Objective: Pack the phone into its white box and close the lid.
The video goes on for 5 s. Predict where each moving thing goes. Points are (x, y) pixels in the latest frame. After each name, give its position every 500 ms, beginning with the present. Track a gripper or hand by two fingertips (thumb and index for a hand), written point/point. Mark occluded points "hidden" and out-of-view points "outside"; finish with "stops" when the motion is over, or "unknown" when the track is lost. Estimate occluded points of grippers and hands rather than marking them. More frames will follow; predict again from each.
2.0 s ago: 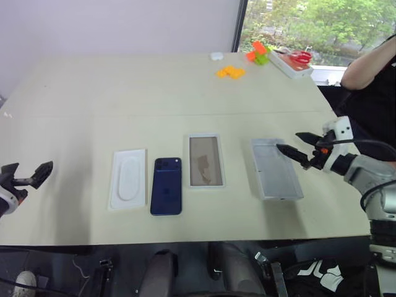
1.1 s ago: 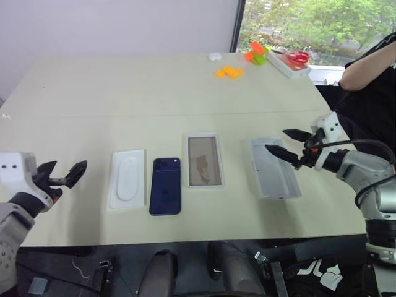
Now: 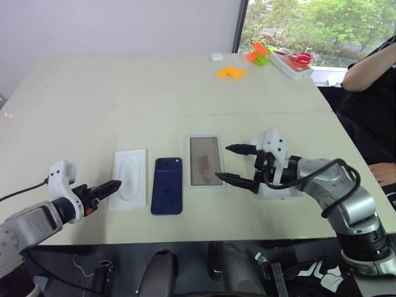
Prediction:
white insert tray: (127, 179) (128, 175) (135, 163) (199, 145) (202, 154) (203, 155) (206, 160) stops
left gripper: (121, 181)/(105, 189) (115, 183)/(111, 192) (121, 170)/(119, 174) (186, 150)/(184, 153) (190, 157)/(190, 164) (191, 158)/(192, 166) (203, 156)/(187, 167) (153, 164)/(129, 150) (167, 205)/(152, 177) (169, 210)/(153, 182) (164, 200)/(148, 180)
right gripper: (215, 174)/(225, 148) (213, 176)/(223, 149) (213, 176)/(222, 149) (226, 168)/(236, 143) (232, 169)/(242, 143) (234, 168)/(244, 142) (233, 166)/(243, 140) (213, 152)/(215, 148) (207, 170)/(208, 167) (205, 167)/(206, 165) (199, 165)/(200, 163)

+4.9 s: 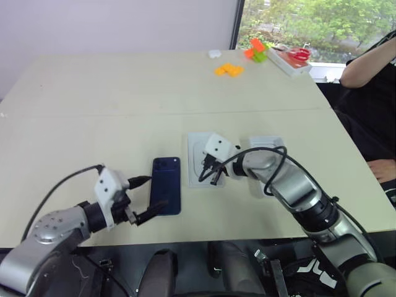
white insert tray: (206, 160) (206, 160) (206, 160) (208, 158) (209, 157) (209, 157) (209, 157) (209, 157) (209, 157) (213, 157) (215, 157)
dark blue phone: (166, 186) (166, 186) (166, 186) (166, 186) (166, 186) (165, 186) (161, 187) (160, 188) (161, 183) (154, 166) (205, 143)
white box base: (206, 161) (206, 161) (206, 161) (208, 159) (209, 158) (209, 158) (209, 158) (209, 158) (209, 158) (213, 158) (215, 158)
left gripper: (168, 202)/(152, 178) (148, 190)/(132, 188) (152, 191)/(142, 194) (157, 190)/(149, 194) (162, 189)/(153, 194) (169, 186)/(158, 192) (173, 189)/(161, 194) (165, 191)/(160, 194) (158, 189)/(156, 192) (156, 171)/(153, 174) (204, 147)/(202, 150)
right gripper: (202, 163)/(203, 161) (186, 172)/(187, 169) (179, 181)/(179, 178) (180, 182)/(181, 179) (180, 183)/(180, 180) (179, 184)/(180, 180) (177, 185)/(178, 182) (176, 186)/(177, 183) (177, 185)/(178, 182) (185, 157)/(186, 154) (230, 152)/(230, 150)

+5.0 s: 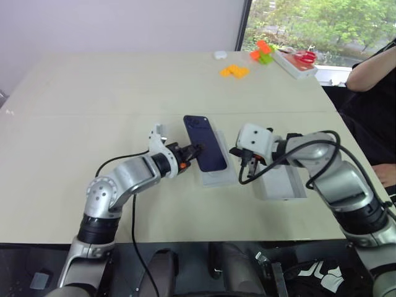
dark blue phone: (205, 143) (211, 151) (212, 155) (213, 155) (212, 158) (214, 158) (213, 158) stops
left gripper: (204, 147)/(202, 150) (209, 154)/(206, 157) (210, 158)/(207, 161) (211, 159)/(207, 161) (214, 153)/(200, 163) (200, 140)/(194, 146) (194, 144)/(192, 147) (192, 152)/(190, 155) (194, 156)/(193, 159) (197, 152)/(196, 154) (200, 155)/(199, 157)
right gripper: (230, 152)/(230, 150) (242, 155)/(242, 152) (244, 163)/(245, 161) (243, 166)/(244, 164) (242, 166)/(243, 164) (241, 167)/(242, 165) (235, 164)/(236, 162) (228, 160)/(229, 158) (224, 159)/(224, 157) stops

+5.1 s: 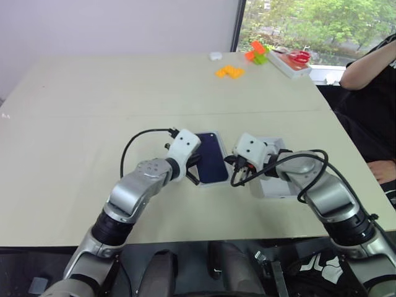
white insert tray: (211, 157) (211, 157) (211, 157) (211, 157) (211, 157) (211, 157) (211, 157) (211, 163) (218, 173) (222, 176) (222, 179)
dark blue phone: (210, 158) (210, 158) (210, 158) (211, 158) (211, 158) (211, 158) (211, 158) (210, 163) (217, 173) (221, 177) (222, 179)
white box base: (211, 159) (211, 159) (211, 159) (211, 159) (211, 159) (211, 159) (211, 159) (211, 165) (218, 174) (222, 178) (222, 181)
left gripper: (201, 156)/(200, 158) (202, 154)/(201, 157) (203, 153)/(201, 156) (205, 155)/(204, 157) (207, 145)/(206, 148) (165, 139)/(164, 143) (187, 163)/(186, 165) (193, 168)/(192, 170) (199, 178)/(199, 181) (203, 183)/(202, 185) (194, 173)/(193, 175)
right gripper: (223, 160)/(224, 158) (224, 160)/(224, 158) (224, 160)/(225, 158) (225, 160)/(226, 158) (225, 160)/(226, 158) (239, 153)/(239, 151) (231, 163)/(232, 160) (228, 173)/(229, 171) (236, 184)/(236, 181) (240, 186)/(241, 183) (243, 178)/(244, 174)

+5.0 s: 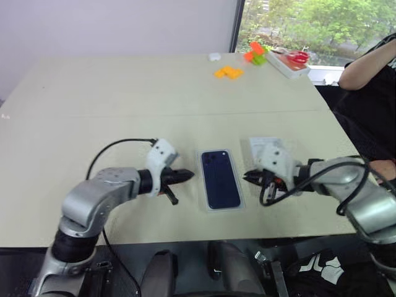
white box lid with phone picture: (275, 168) (275, 168) (268, 163) (220, 127) (201, 146) (203, 159) (205, 172) (206, 172) (207, 172) (213, 175) (218, 178)
left gripper: (194, 173)/(193, 175) (189, 175)/(187, 178) (200, 190)/(200, 192) (163, 156)/(162, 158) (166, 149)/(165, 152) (177, 148)/(176, 151) (189, 147)/(187, 150) (176, 156)/(175, 158) (177, 171)/(177, 174) (193, 178)/(193, 181) (197, 182)/(197, 185)
right gripper: (243, 178)/(244, 174) (249, 173)/(261, 164) (252, 178)/(253, 171) (213, 135)/(217, 135) (203, 145)/(211, 143) (216, 148)/(228, 143) (228, 152)/(244, 143) (236, 154)/(242, 148) (237, 159)/(238, 156) (232, 170)/(232, 167) (235, 172)/(235, 169)
human hand: (379, 161)/(366, 163) (381, 163)/(369, 165) (378, 160)/(366, 163) (380, 161)/(368, 164) (376, 158)/(364, 160) (375, 156)/(362, 158) (374, 153)/(361, 156) (374, 155)/(361, 157) (374, 156)/(361, 159) stops

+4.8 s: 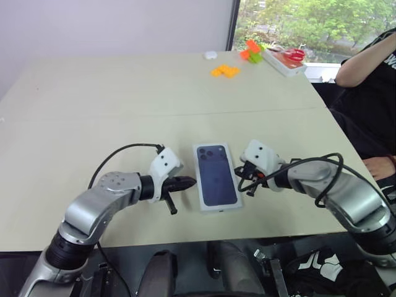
left gripper: (196, 181)/(196, 183) (199, 184)/(198, 187) (199, 180)/(198, 182) (200, 174)/(199, 176) (199, 173)/(199, 175) (200, 175)/(199, 178) (201, 177)/(200, 179) (201, 176)/(201, 179) (202, 170)/(201, 173) (201, 168)/(200, 170) (194, 162)/(193, 164)

